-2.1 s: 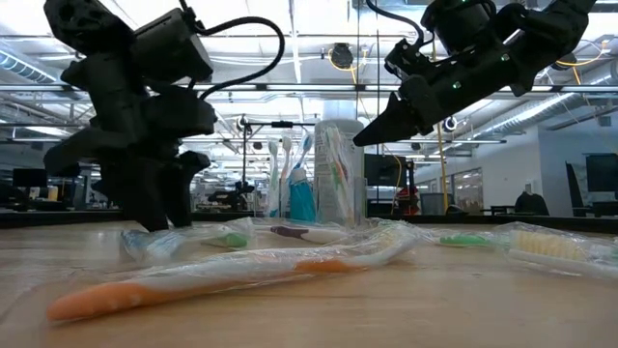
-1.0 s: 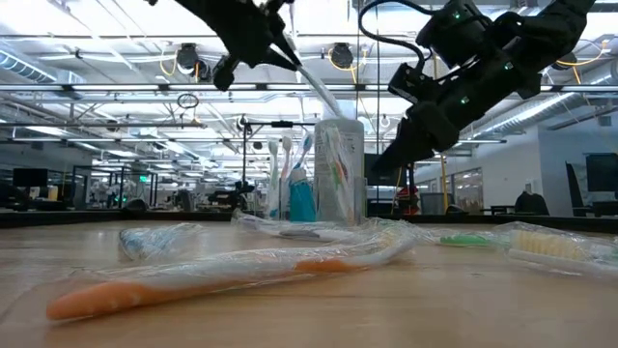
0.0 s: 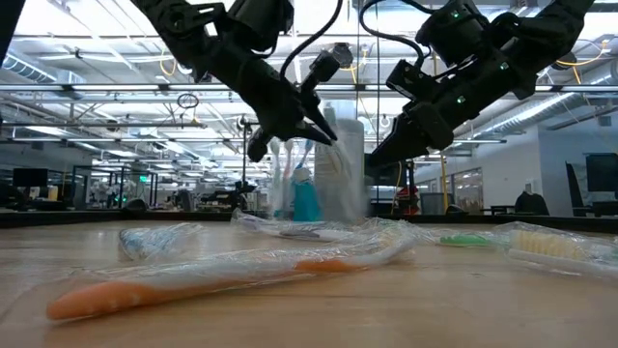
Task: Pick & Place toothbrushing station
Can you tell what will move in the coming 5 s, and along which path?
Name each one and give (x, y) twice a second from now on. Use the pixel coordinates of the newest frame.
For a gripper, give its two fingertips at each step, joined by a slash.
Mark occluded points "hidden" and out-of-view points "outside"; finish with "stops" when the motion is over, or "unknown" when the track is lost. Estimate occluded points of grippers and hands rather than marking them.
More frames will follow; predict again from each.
wrapped purple toothbrush: (297, 230) (297, 230) (297, 230) (297, 230) (302, 230) (306, 230) (311, 230) (294, 208) (278, 186) (262, 164) (274, 137)
robot's left gripper: (336, 138)/(334, 141) (348, 122)/(335, 140) (360, 15)/(359, 43) (289, 62)/(293, 67) (246, 159)/(250, 153) (237, 212)/(239, 219) (249, 223)/(247, 232) (254, 231)/(254, 231) (259, 204)/(259, 204) (265, 112)/(265, 113) (277, 67)/(277, 67)

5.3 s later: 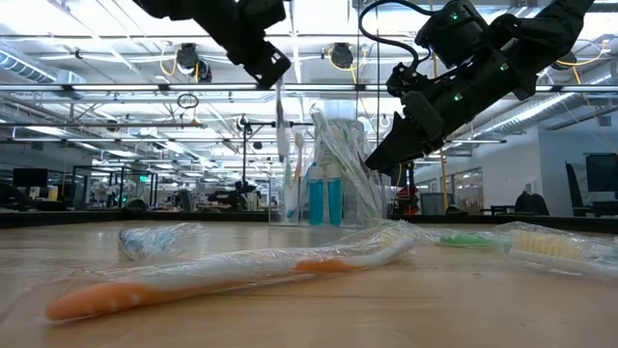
wrapped purple toothbrush: (281, 120) (291, 130) (285, 147) (289, 155) (293, 163) (294, 167) stops
robot's left gripper: (275, 73)/(275, 73) (277, 86)/(277, 86) (272, 103)/(273, 103) (277, 109)/(277, 109) (291, 120)/(292, 121) (287, 127)/(288, 128) (285, 125)/(292, 131) (281, 128)/(283, 136) (270, 141)/(264, 136) (277, 135)/(269, 132) (301, 111)/(296, 106)
robot's right gripper: (370, 161)/(374, 163) (370, 161)/(374, 163) (370, 161)/(374, 163) (370, 161)/(374, 163) (370, 161)/(374, 163) (370, 161)/(374, 163) (370, 161)/(374, 163) (370, 161)/(374, 163) (371, 162)/(375, 166) (404, 28)/(387, 48) outside

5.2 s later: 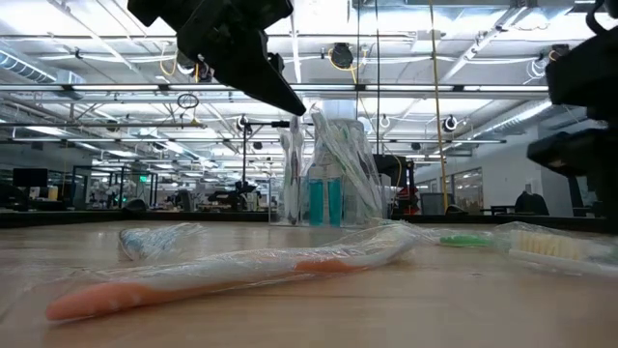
small blue mouthwash bottle: hidden hidden hidden hidden hidden hidden (327, 119) (319, 140) (323, 162) (326, 194) (326, 194)
robot's left gripper: (303, 110)/(296, 106) (303, 109)/(297, 105) (306, 106)/(301, 100) (306, 106)/(301, 100) (304, 108)/(299, 102) (272, 95)/(267, 94) (264, 65)/(258, 67) (262, 73)/(259, 78) (254, 84)/(253, 87) (250, 88)/(250, 90) (253, 85)/(249, 82)
robot's right gripper: outside outside outside outside outside (365, 36)/(367, 42) (288, 91)/(293, 95) (303, 116)/(310, 116) (306, 140)/(314, 141) (302, 140)/(315, 139) (341, 128)/(348, 125)

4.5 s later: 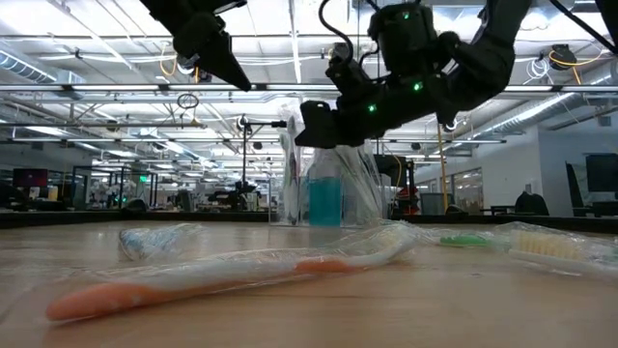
wrapped blue toothbrush: (157, 241) (157, 241) (157, 241) (157, 241) (157, 241) (156, 241) (159, 240) (239, 167) (319, 88) (343, 54) (344, 60)
robot's left gripper: (250, 88)/(250, 90) (253, 85)/(249, 82) (243, 92)/(239, 86) (206, 133)/(189, 130) (171, 206)/(132, 209) (163, 247)/(122, 256) (153, 251)/(139, 253) (223, 214)/(221, 214) (338, 52)/(338, 51) (351, 31)/(351, 30) (348, 49)/(348, 49)
robot's right gripper: (302, 140)/(315, 139) (341, 128)/(348, 125) (381, 146)/(378, 150) (451, 208)/(444, 211) (419, 189)/(413, 197) (411, 177)/(405, 185) (411, 177)/(405, 185) (410, 175)/(402, 181) (375, 85)/(365, 91) (361, 52)/(355, 64) (366, 16)/(360, 32)

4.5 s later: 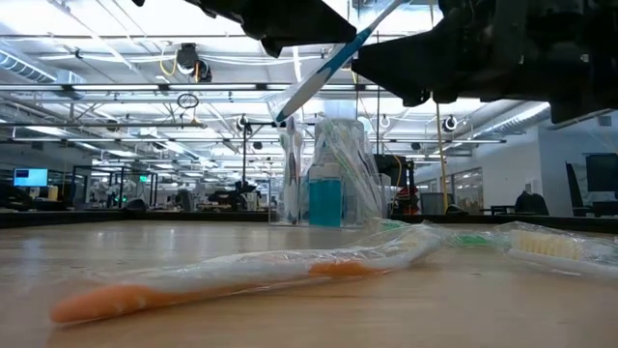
wrapped blue toothbrush: (343, 54) (344, 60) (345, 66) (365, 82) (390, 100) (386, 123) (383, 145) (381, 155) stops
wrapped orange toothbrush: (248, 274) (248, 274) (248, 274) (248, 274) (248, 274) (248, 274) (248, 274) (259, 272) (277, 255) (270, 121) (256, 65)
robot's left gripper: (351, 31)/(351, 30) (348, 49)/(348, 49) (349, 47)/(349, 46) (345, 56)/(348, 47) (343, 65)/(347, 54) (338, 42)/(341, 15) (325, 47)/(327, 8) (341, 238)/(348, 219) (333, 268)/(334, 267) (292, 110)/(292, 109) (254, 35)/(254, 35)
robot's right gripper: (361, 52)/(355, 64) (366, 16)/(360, 32) (360, 38)/(360, 39) (363, 64)/(363, 64) (392, 74)/(392, 74) (382, 128)/(382, 128) (379, 143)/(382, 145) (377, 135)/(381, 140) stops

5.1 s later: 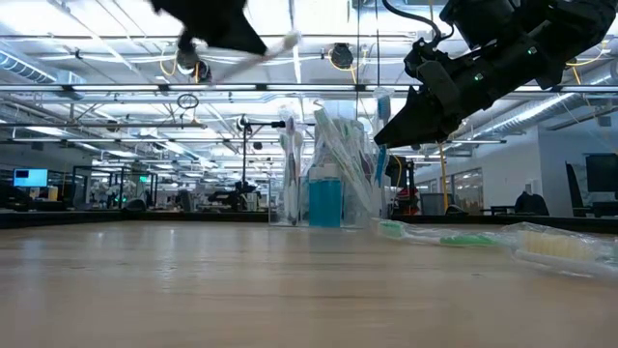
wrapped orange toothbrush: (253, 61) (270, 106) (286, 135) (289, 160) (287, 171) stops
wrapped toothbrush with bright green grip: (458, 238) (458, 238) (458, 238) (458, 238) (458, 238) (458, 238) (458, 238) (458, 238) (458, 238) (452, 238) (428, 187)
robot's left gripper: (264, 49)/(264, 49) (260, 104)/(260, 104) (292, 119)/(293, 119) (298, 154)/(299, 154) (294, 154)/(294, 154) (291, 167)/(293, 168) (291, 165)/(295, 166) (277, 146)/(291, 150) (270, 100)/(284, 100) (268, 103)/(282, 104) (278, 107)/(291, 107)
robot's right gripper: (378, 136)/(382, 141) (377, 135)/(381, 140) (377, 135)/(381, 140) (377, 136)/(380, 139) (378, 136)/(380, 139) (378, 135)/(381, 139) (408, 136)/(410, 140) (414, 137)/(413, 142) (422, 133)/(418, 143) (439, 211)/(433, 220) (423, 246)/(423, 248)

